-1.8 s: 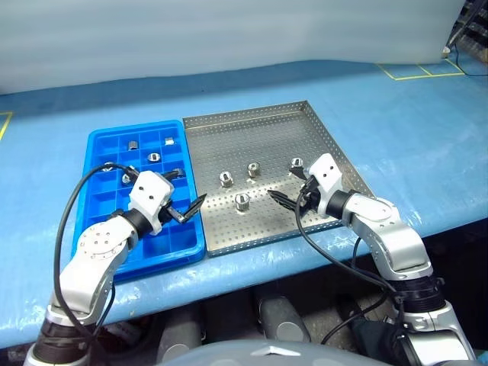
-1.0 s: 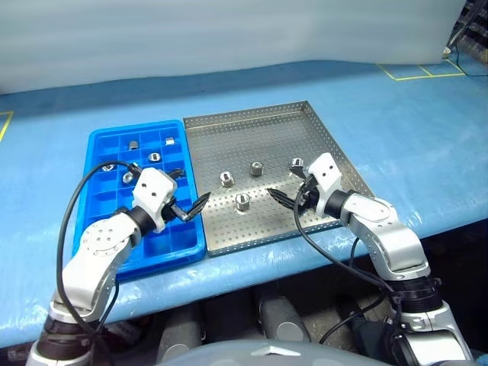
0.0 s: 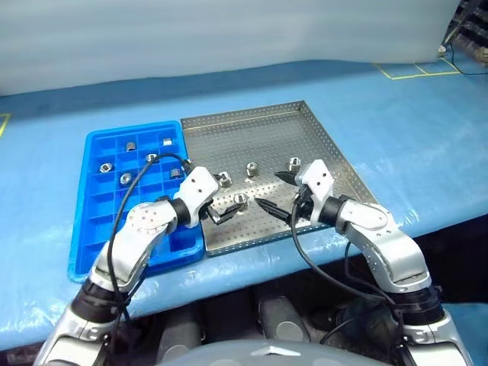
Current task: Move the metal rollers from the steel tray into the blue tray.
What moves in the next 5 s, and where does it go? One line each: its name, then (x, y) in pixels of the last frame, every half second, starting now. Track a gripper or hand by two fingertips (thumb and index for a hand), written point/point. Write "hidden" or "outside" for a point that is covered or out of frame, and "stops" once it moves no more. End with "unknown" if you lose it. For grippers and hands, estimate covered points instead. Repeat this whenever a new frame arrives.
metal roller: (240, 201) (233, 201) (222, 193) (211, 185) (168, 180) (111, 186) hidden (97, 211) (87, 219) (79, 224) hidden
metal roller: (224, 179) hidden hidden hidden hidden (234, 179) (239, 178) (226, 179) (210, 181) (202, 181) (182, 178)
metal roller: (252, 169) (243, 169) (240, 169) (236, 169) (244, 169) (263, 170) (268, 171) (254, 169) (237, 169) (230, 169) (233, 169)
metal roller: (294, 165) (284, 162) (281, 161) (277, 160) (285, 163) (305, 168) (312, 170) (296, 165) (279, 161) (271, 159) (274, 160)
metal roller: hidden (308, 170) (304, 169) (300, 168) (308, 171) (328, 178) (333, 180) (318, 174) (300, 168) (292, 165) (295, 166)
left gripper: (221, 177)/(246, 203) (227, 191)/(246, 207) (218, 185)/(236, 199) (208, 179)/(226, 192) (165, 174)/(183, 182) (105, 180)/(125, 182) (121, 163)/(159, 165) (179, 162)/(208, 169) (202, 170)/(221, 179) (199, 174)/(215, 183) (181, 169)/(199, 179)
right gripper: (255, 199)/(274, 174) (252, 205)/(272, 178) (250, 211)/(268, 184) (248, 217)/(263, 190) (237, 219)/(251, 190) (222, 217)/(236, 185) (227, 212)/(242, 181) (236, 207)/(254, 178) (240, 205)/(261, 178) (238, 203)/(259, 177) (229, 215)/(246, 185)
hand on the left: outside (453, 259)/(447, 264) (441, 257)/(433, 263) (428, 256)/(420, 261) (425, 264)/(417, 271) (432, 282)/(428, 288) (434, 285)/(429, 291) (420, 268)/(411, 269) (402, 251)/(392, 250) (394, 244)/(384, 243) (397, 246)/(389, 249)
hand on the right: outside outside outside outside outside outside outside outside (469, 306)/(470, 336) (469, 308)/(471, 336) (474, 315)/(475, 341)

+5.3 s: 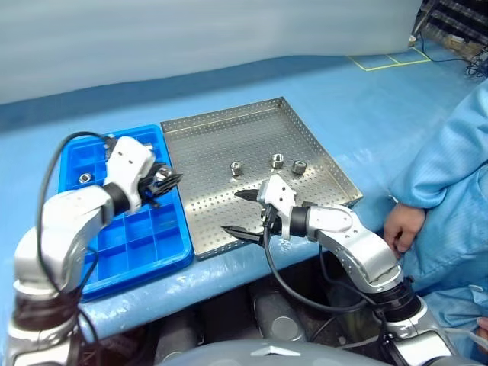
metal roller: hidden (123, 196) (132, 192) (128, 195) (110, 206) (78, 229) (63, 240) (64, 240) (66, 239) hidden hidden
metal roller: (162, 174) (104, 216) (111, 228) (124, 239) hidden (81, 281) (69, 295) (70, 295) (71, 293) (85, 279) (103, 260)
metal roller: (236, 169) (268, 172) (278, 173) (275, 173) (258, 171) (234, 170) (224, 172) (223, 174) (216, 175) (173, 185) (133, 200)
metal roller: hidden hidden hidden hidden hidden hidden (272, 189) (273, 189) hidden hidden (307, 200)
metal roller: (278, 161) (312, 171) (322, 175) (322, 175) hidden (272, 160) (258, 158) (258, 158) (260, 158) (275, 161) (297, 165)
metal roller: (299, 167) (334, 181) (343, 185) (340, 183) (323, 177) (293, 166) (279, 162) (279, 162) (280, 162) (296, 167) (318, 174)
left gripper: (164, 164)/(183, 175) (101, 205)/(125, 213) (107, 211)/(133, 218) (136, 184)/(168, 198) (213, 157)/(236, 174) (226, 164)/(242, 177) (224, 166)/(238, 177) (222, 167)/(234, 176) (213, 167)/(229, 178) (169, 177)/(189, 187) (127, 192)/(150, 201)
right gripper: (221, 226)/(234, 194) (201, 239)/(210, 201) (202, 238)/(211, 200) (215, 225)/(228, 191) (252, 190)/(276, 167) (259, 192)/(285, 172) (256, 194)/(283, 175) (251, 196)/(277, 177) (239, 206)/(262, 184) (226, 216)/(246, 188) (222, 217)/(239, 189)
hand on the left: (401, 249)/(395, 255) (434, 285)/(426, 291) (442, 296)/(435, 302) (440, 293)/(432, 297) (425, 272)/(415, 270) (397, 242)/(386, 239) (384, 230)/(375, 231) (384, 231)/(380, 237) (385, 232)/(382, 239) (400, 247)/(396, 254) (420, 268)/(416, 274)
hand on the right: (478, 320)/(479, 345) outside outside outside outside outside (467, 293)/(469, 314) (468, 293)/(471, 315) (468, 296)/(471, 318) outside outside

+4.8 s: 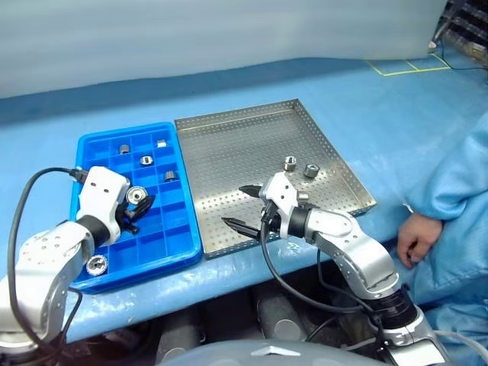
metal roller: hidden hidden hidden (97, 215) (91, 219) (93, 218) (101, 213) (115, 204) (129, 195) hidden (122, 200)
metal roller: (97, 265) (112, 252) (114, 249) (100, 259) (90, 268) (92, 267) (94, 265) hidden hidden hidden hidden
metal roller: (136, 195) (127, 207) (142, 221) (127, 228) (116, 235) (118, 234) (125, 229) (137, 222) (149, 214) (153, 212) hidden
metal roller: (301, 198) (316, 204) (319, 204) (305, 198) (294, 195) (287, 188) (265, 183) (225, 183) (186, 183) (180, 185) hidden
metal roller: (290, 163) (307, 169) (310, 169) (294, 165) (282, 162) (284, 162) (292, 164) (306, 169) (320, 174) (324, 175) hidden
metal roller: (311, 171) (329, 178) (331, 178) (316, 173) (303, 169) hidden hidden hidden (345, 185) (346, 186) hidden
left gripper: (130, 188)/(154, 196) (122, 198)/(145, 207) (140, 181)/(172, 194) (200, 179)/(227, 197) (224, 181)/(249, 202) (215, 181)/(240, 200) (194, 185)/(222, 202) (161, 192)/(193, 204) (129, 198)/(164, 207) (139, 194)/(176, 202) (178, 175)/(209, 190)
right gripper: (221, 218)/(239, 188) (223, 217)/(240, 189) (227, 209)/(248, 183) (271, 202)/(288, 185) (289, 201)/(302, 188) (283, 195)/(295, 182) (262, 190)/(274, 177) (222, 190)/(234, 177) (182, 190)/(195, 178) (186, 180)/(200, 166) (258, 169)/(269, 154)
hand on the left: (414, 260)/(409, 267) (430, 279)/(425, 286) (433, 281)/(427, 287) (427, 256)/(419, 256) (419, 240)/(410, 239) (416, 247)/(406, 245) (418, 261)/(410, 258) (430, 277)/(422, 278) (441, 293)/(434, 299) (448, 240)/(439, 237) (238, 156)/(231, 154)

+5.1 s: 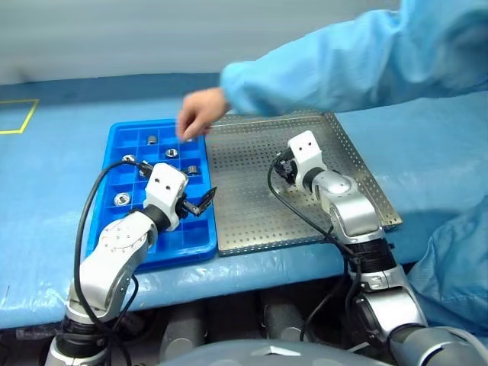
metal roller: (122, 200) (114, 204) (114, 204) (114, 204) (117, 202) (121, 200) (126, 196) (127, 196) (127, 196) (109, 207) (104, 210)
metal roller: hidden hidden hidden hidden hidden (116, 245) (118, 243) (119, 242) (120, 241) (104, 255) (101, 258)
metal roller: hidden hidden hidden hidden hidden (144, 217) (147, 216) (147, 215) (148, 214) hidden (128, 226)
metal roller: hidden hidden (211, 182) (255, 208) (258, 209) (261, 210) (265, 211) (265, 211) (265, 212) (252, 210) (248, 208)
metal roller: hidden hidden hidden hidden hidden (165, 220) (166, 226) (174, 219) (197, 165) (269, 69) (246, 78)
metal roller: hidden hidden hidden hidden hidden hidden hidden hidden hidden (266, 98) (246, 108)
left gripper: (187, 171)/(217, 188) (194, 171)/(223, 189) (193, 170)/(222, 188) (191, 170)/(220, 188) (147, 176)/(180, 190) (91, 184)/(129, 192) (68, 188)/(108, 194) (78, 186)/(117, 193) (113, 173)/(148, 185) (220, 130)/(253, 151) (227, 114)/(263, 130)
right gripper: (275, 167)/(286, 153) (295, 162)/(306, 154) (296, 165)/(307, 157) (294, 168)/(306, 159) (239, 187)/(251, 176) (173, 211)/(186, 197) (147, 226)/(160, 212) (155, 218)/(167, 205) (172, 162)/(188, 150) (268, 40)/(268, 29) (241, 50)/(241, 40)
hand on the left: (185, 139)/(179, 137) (163, 171)/(154, 166) (284, 154)/(274, 148) (419, 148)/(404, 141) (441, 225)/(429, 218) (436, 260)/(427, 253) (436, 279)/(428, 271) (435, 281)/(426, 272) (435, 281)/(428, 274) (421, 262)/(413, 255) (415, 255)/(406, 246)

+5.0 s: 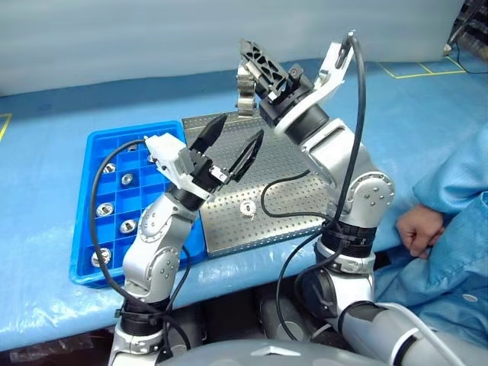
metal roller: (104, 210) (104, 210) (104, 210) (104, 210) (104, 210) (104, 210) (107, 208) (108, 208) (109, 207) hidden (117, 202)
metal roller: (246, 78) (246, 86) (246, 86) (246, 86) (247, 86) (246, 103) (244, 119) (252, 122) (248, 144) (212, 192) (208, 193)
metal roller: (246, 108) (246, 114) (246, 114) (247, 114) (248, 114) (245, 122) hidden hidden (183, 165) (159, 183) (167, 185)
left gripper: (227, 114)/(263, 130) (223, 109)/(257, 116) (233, 110)/(257, 116) (239, 111)/(257, 116) (240, 111)/(258, 117) (242, 124)/(255, 120) (238, 138)/(248, 141) (218, 146)/(226, 149) (177, 159)/(188, 163) (151, 179)/(167, 186) (159, 179)/(178, 186)
right gripper: (241, 50)/(241, 40) (240, 62)/(239, 52) (240, 62)/(239, 52) (241, 63)/(240, 53) (242, 63)/(242, 53) (231, 76)/(246, 78) (220, 107)/(238, 96) (227, 115)/(244, 98) (225, 138)/(240, 123) (187, 190)/(199, 176) (184, 190)/(195, 177)
hand on the left: (415, 255)/(406, 246) (414, 254)/(406, 246) (415, 254)/(407, 246) (415, 254)/(407, 246) (415, 254)/(407, 246) (416, 255)/(408, 247) (418, 256)/(410, 249) (419, 259)/(411, 251) (422, 268)/(414, 259) (423, 279)/(419, 267) (425, 283)/(421, 272)

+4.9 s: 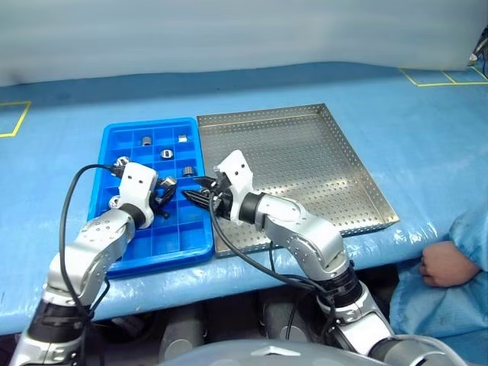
metal roller: hidden hidden hidden (117, 243) (119, 242) hidden hidden hidden hidden (108, 250) (115, 245)
metal roller: hidden hidden hidden (264, 210) hidden (257, 210) (255, 209) (252, 206) (250, 202) (227, 188) (193, 185)
metal roller: (206, 194) (210, 193) (186, 212) (171, 230) (173, 239) (168, 243) (166, 244) (165, 244) (164, 244) (165, 244) (172, 242)
metal roller: (169, 182) (165, 194) (168, 193) (170, 192) (172, 191) hidden hidden hidden hidden (161, 196) (169, 194)
left gripper: (160, 179)/(175, 186) (150, 177)/(179, 185) (121, 170)/(151, 182) (106, 168)/(138, 181) (129, 168)/(158, 182) (199, 177)/(222, 196) (192, 179)/(215, 197) (181, 177)/(205, 194) (171, 175)/(196, 192) (138, 176)/(166, 190) (120, 188)/(154, 197)
right gripper: (181, 191)/(193, 178) (185, 191)/(197, 178) (161, 214)/(173, 199) (144, 234)/(157, 215) (162, 213)/(183, 192) (232, 194)/(251, 182) (231, 207)/(250, 196) (232, 204)/(247, 194) (232, 200)/(245, 192) (211, 183)/(222, 176) (177, 181)/(188, 173)
hand on the left: (425, 282)/(422, 271) (423, 287)/(420, 276) (424, 294)/(420, 283) (424, 301)/(420, 289) (423, 303)/(418, 293) (421, 296)/(411, 293) (420, 295)/(409, 292) (420, 294)/(409, 291) (420, 293)/(409, 290) (420, 294)/(409, 291) (426, 305)/(414, 300)

